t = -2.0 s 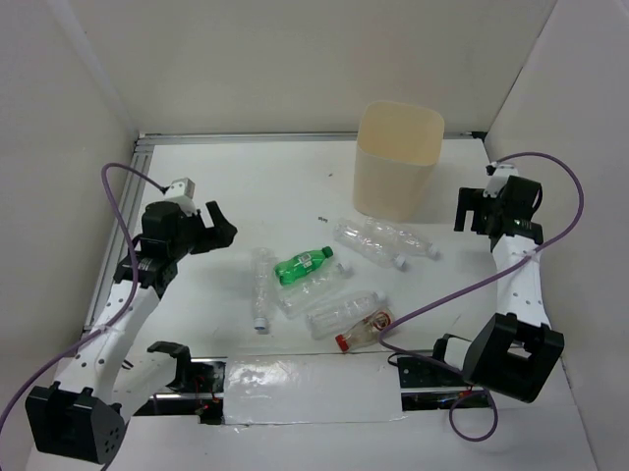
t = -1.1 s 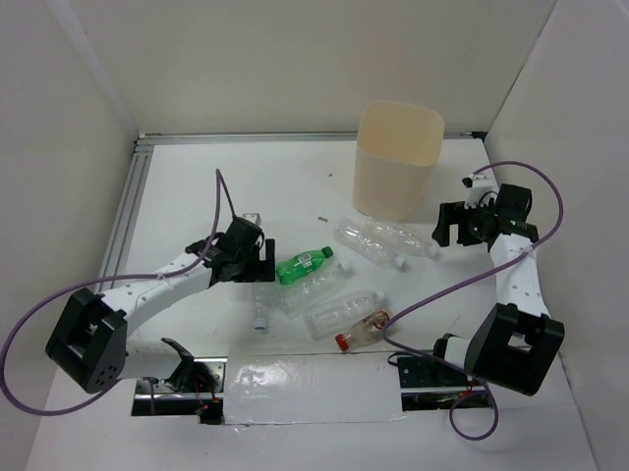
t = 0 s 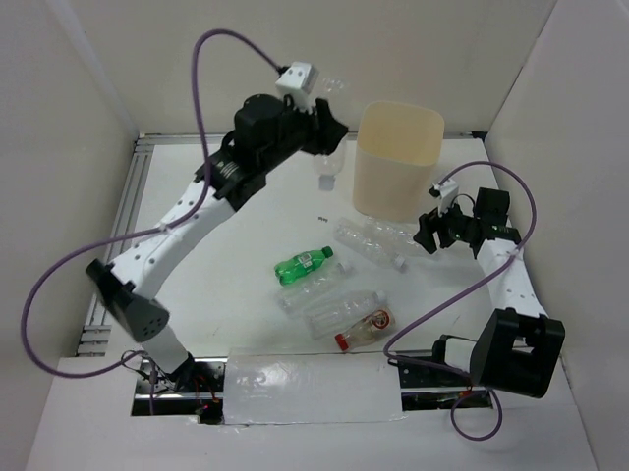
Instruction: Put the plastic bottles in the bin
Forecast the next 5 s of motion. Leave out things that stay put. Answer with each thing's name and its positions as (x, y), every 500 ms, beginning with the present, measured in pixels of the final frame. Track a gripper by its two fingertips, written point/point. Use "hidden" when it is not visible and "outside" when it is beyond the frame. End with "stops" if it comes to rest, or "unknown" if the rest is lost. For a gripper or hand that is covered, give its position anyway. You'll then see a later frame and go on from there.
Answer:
clear plastic bottle: (331, 132) (388, 98) hidden hidden hidden hidden hidden hidden hidden hidden hidden
clear plastic bottle: (400, 238) (400, 238) (400, 238) (400, 238) (400, 239) (398, 226) (392, 152) hidden hidden (391, 137) (386, 150)
clear plastic bottle: (368, 243) (368, 243) (368, 243) (368, 243) (368, 247) (369, 264) stops
clear plastic bottle: (313, 288) (313, 288) (313, 288) (313, 288) (313, 288) (313, 289) (314, 291) (313, 290) (314, 290) (321, 299) (322, 303)
robot's left gripper: (328, 122)/(347, 128) (387, 90)/(405, 92) (373, 103)/(406, 109) (333, 132)/(367, 143) (270, 233)/(301, 244) (275, 244)/(303, 259) (284, 249)/(310, 266) (286, 248)/(310, 265) (287, 250)/(310, 267) (288, 259)/(310, 277) (289, 265)/(308, 280)
robot's right gripper: (414, 238)/(431, 224) (412, 250)/(431, 234) (409, 253)/(432, 233) (412, 250)/(432, 228) (398, 246)/(411, 223) (408, 250)/(411, 235) (404, 146)/(413, 126) (412, 116)/(416, 98) (443, 118)/(439, 92) (436, 125)/(429, 95) (417, 118)/(421, 81)

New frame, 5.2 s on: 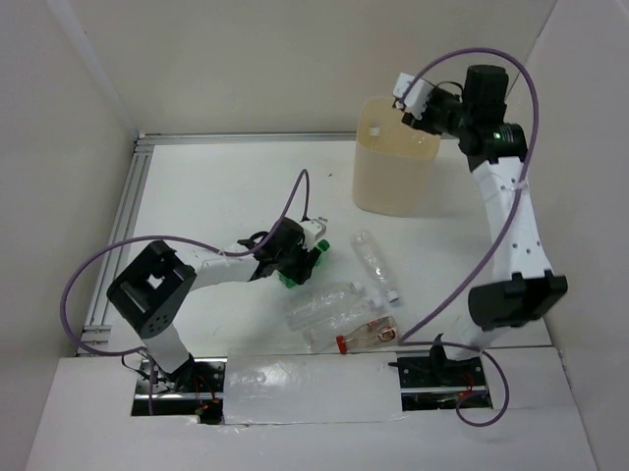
clear plastic bottle: (374, 265) (374, 265) (374, 265) (374, 265) (374, 265) (382, 198) (392, 120) hidden hidden hidden hidden
clear plastic bottle: (322, 304) (322, 304) (320, 304) (319, 304) (319, 304) (320, 304) (321, 304) (322, 304) (325, 278) (366, 165) (399, 91)
green plastic bottle: (302, 264) (343, 165) (399, 99) hidden hidden hidden hidden hidden hidden hidden hidden
robot's left gripper: (295, 263)/(310, 275) (334, 176)/(352, 190) (396, 104)/(416, 112) (387, 107)/(418, 116) (306, 153)/(341, 171) (281, 269)/(305, 293) (302, 284)/(320, 312) (311, 279)/(328, 306) (321, 280)/(331, 295) (344, 159)/(361, 172) (392, 90)/(410, 95)
robot's right gripper: (412, 112)/(419, 97) (392, 224)/(413, 196) (402, 249)/(405, 245) (392, 263)/(413, 241) (361, 262)/(379, 246) (355, 257)/(362, 250) (358, 135)/(367, 120) (378, 104)/(402, 88) (394, 135)/(415, 113) (416, 219)/(416, 219) (411, 242)/(412, 240)

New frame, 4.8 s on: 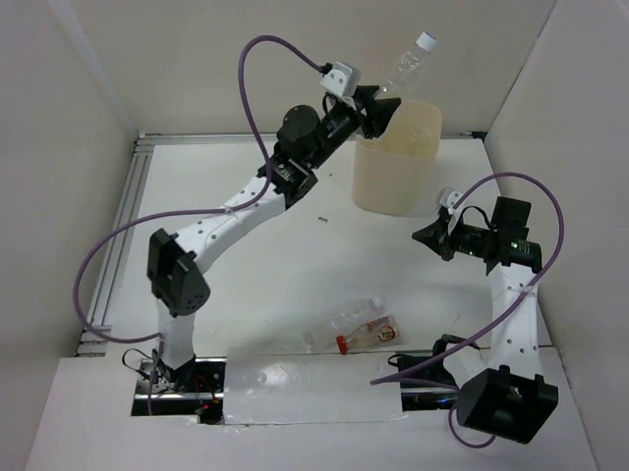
clear plastic bottle: (398, 82) (399, 101) (389, 141) (389, 141) (389, 141) hidden (389, 141) stops
clear plastic bottle: (342, 324) (342, 324) (342, 324) (338, 322) (331, 289) (343, 150) (403, 82) (395, 110) (390, 125) (407, 126) (409, 126)
robot's left gripper: (380, 89)/(399, 99) (379, 103)/(405, 107) (357, 108)/(387, 120) (271, 253)/(297, 274) (265, 276)/(290, 297) (296, 280)/(316, 307) (316, 291)/(334, 320) (335, 288)/(351, 318) (337, 291)/(352, 322) (345, 297)/(356, 328) (365, 318)/(370, 347)
robot's right gripper: (413, 234)/(413, 234) (404, 259)/(415, 236) (379, 294)/(375, 260) (362, 320)/(346, 294) (348, 303)/(339, 284) (354, 163)/(361, 139) (425, 101)/(439, 77) (408, 130)/(420, 110) (389, 145)/(403, 120) (422, 124)/(446, 99) (442, 163)/(466, 143)

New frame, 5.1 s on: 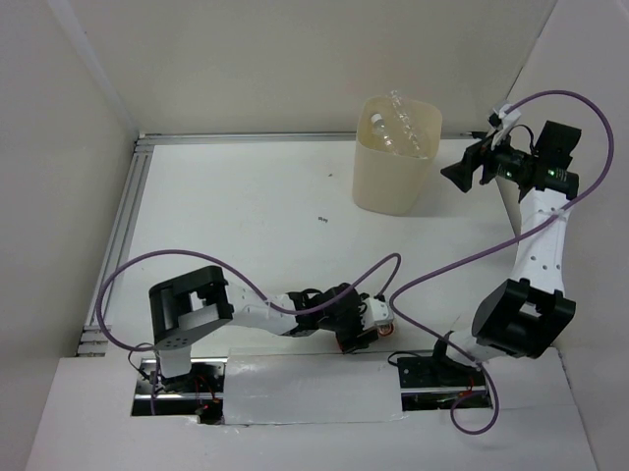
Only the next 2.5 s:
red-capped plastic bottle: (367, 332) (370, 234) (399, 108) (388, 117) (384, 121) hidden
robot's left gripper: (363, 323)/(368, 344) (363, 230)/(377, 247) (390, 108)/(410, 120) (380, 107)/(402, 112) (370, 114)/(400, 122) (345, 120)/(376, 136)
robot's right gripper: (442, 169)/(466, 149) (453, 188)/(455, 185) (434, 234)/(444, 222) (423, 257)/(432, 244) (418, 263)/(434, 240) (427, 251)/(449, 240)

